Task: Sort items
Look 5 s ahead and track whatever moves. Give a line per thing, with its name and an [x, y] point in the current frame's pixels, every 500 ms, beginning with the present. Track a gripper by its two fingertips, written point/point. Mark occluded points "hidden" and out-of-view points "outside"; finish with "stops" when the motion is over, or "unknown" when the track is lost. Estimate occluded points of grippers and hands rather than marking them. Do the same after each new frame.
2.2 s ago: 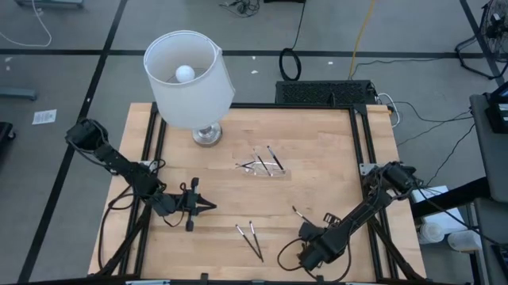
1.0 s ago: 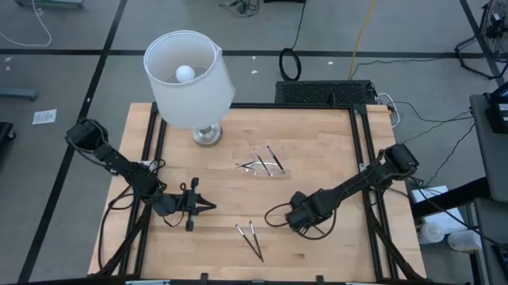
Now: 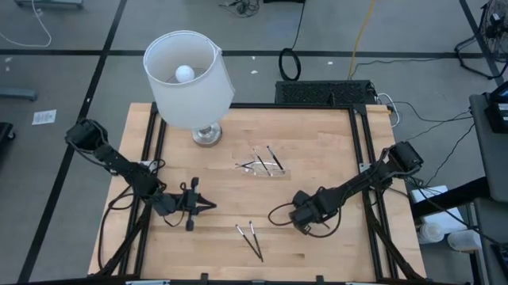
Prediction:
black-handled makeup brush: hidden [294, 208] [282, 190] [270, 171] [263, 160] [263, 161] [264, 160] [265, 161] [265, 162] [262, 160] [261, 159]
robot's right gripper: [313, 212]/[313, 212] [293, 207]/[293, 207] [269, 186]/[269, 185] [262, 152]/[262, 152] [258, 152]/[258, 152] [259, 153]/[259, 153] [260, 153]/[260, 153] [261, 154]/[261, 154] [261, 156]/[261, 156] [260, 157]/[262, 155] [256, 165]/[257, 162]

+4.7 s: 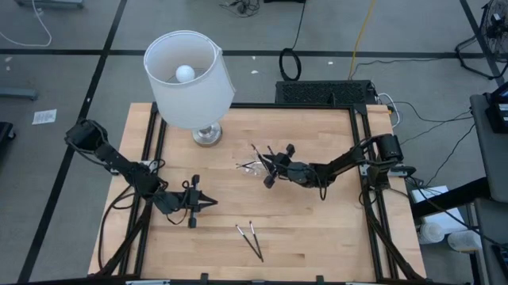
robot's left gripper: [217, 202]/[217, 203] [217, 202]/[217, 203] [217, 202]/[217, 204] [218, 200]/[218, 202] [215, 207]/[215, 209] [212, 213]/[212, 214] [211, 216]/[211, 218] [211, 217]/[210, 218] stops
robot's right gripper: [260, 157]/[262, 155] [255, 186]/[255, 185] [269, 220]/[269, 220] [259, 223]/[259, 222] [261, 230]/[261, 230] [254, 243]/[254, 243] [245, 242]/[245, 242] [245, 246]/[245, 246] [255, 244]/[256, 243] [251, 238]/[256, 231] [267, 228]/[271, 223]

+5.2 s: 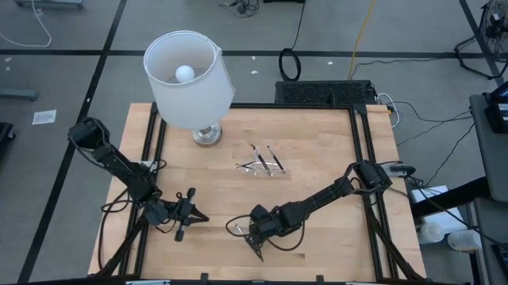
black-handled makeup brush: [256, 241] [256, 241] [256, 241] hidden hidden hidden hidden hidden hidden [269, 236] [269, 236]
black-handled makeup brush: [248, 241] [248, 241] [248, 241] hidden [219, 256] stops
robot's right gripper: [270, 227]/[273, 224] [271, 221]/[272, 220] [247, 229]/[247, 229] [246, 241]/[246, 241] [257, 240]/[257, 240] [271, 233]/[271, 233] [257, 236]/[257, 236] [266, 234]/[266, 234] [265, 239]/[270, 232] [266, 236]/[272, 227] [274, 234]/[278, 228]

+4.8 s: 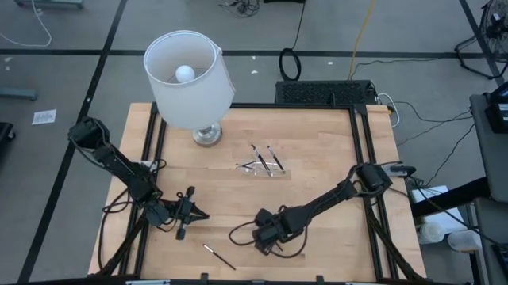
black-handled makeup brush: [269, 236] [269, 236] [270, 236] hidden [260, 211] [245, 208] [248, 204] [252, 203] [253, 200] [252, 197] [252, 193]
robot's left gripper: [209, 217]/[208, 219] [209, 217]/[209, 218] [209, 217]/[209, 218] [209, 217]/[209, 218] [209, 216]/[209, 218] [207, 221]/[207, 223] [215, 207]/[215, 209] [232, 204]/[232, 205] [234, 203]/[234, 205] [239, 184]/[239, 193] [242, 180]/[240, 195]
robot's right gripper: [270, 238]/[275, 231] [273, 235]/[276, 230] [283, 229]/[286, 225] [285, 226]/[285, 226] [267, 211]/[267, 211] [243, 210]/[243, 210] [246, 203]/[246, 203] [254, 197]/[254, 197] [253, 203]/[253, 203] [252, 195]/[252, 195] [251, 192]/[251, 192]

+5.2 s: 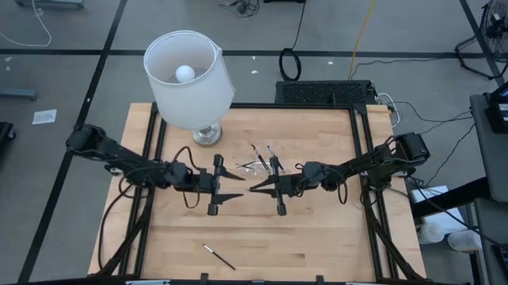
black-handled makeup brush: [251, 190] [251, 190] [251, 190] [251, 190] [238, 188] [214, 175] [205, 167] [207, 165] [212, 159] [220, 154] [233, 150]
robot's left gripper: [245, 179]/[243, 194] [253, 182]/[251, 196] [253, 186]/[252, 194] [252, 191]/[252, 192] [239, 187]/[239, 188] [215, 174]/[215, 175] [203, 165]/[203, 166] [207, 164]/[207, 164] [212, 159]/[212, 160] [220, 153]/[220, 153] [235, 150]/[235, 150]
robot's right gripper: [251, 189]/[251, 189] [250, 188]/[250, 188] [251, 188]/[251, 188] [250, 190]/[250, 189] [251, 194]/[250, 186] [251, 195]/[250, 187] [252, 196]/[250, 188] [252, 196]/[250, 189] [268, 186]/[268, 185] [298, 175]/[298, 175] [299, 173]/[299, 173]

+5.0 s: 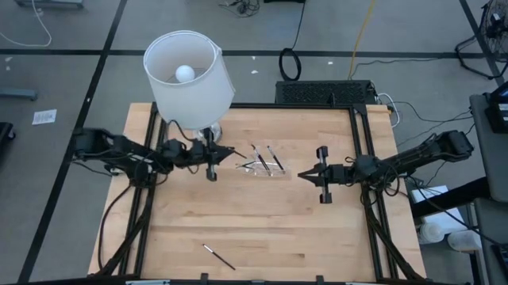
black-handled makeup brush: [233, 150] [237, 151] [240, 155] [242, 155] [242, 151] [242, 149] [244, 153] [246, 157] [247, 158] [248, 159] [250, 161]
robot's left gripper: [235, 150]/[235, 150] [239, 150]/[239, 150] [239, 154]/[239, 155] [245, 153]/[245, 154] [245, 148]/[245, 148] [245, 148]/[245, 149] [246, 151]/[246, 151] [251, 155]/[251, 156] [254, 158]/[255, 159] [250, 157]/[251, 158] [251, 157]/[254, 161]

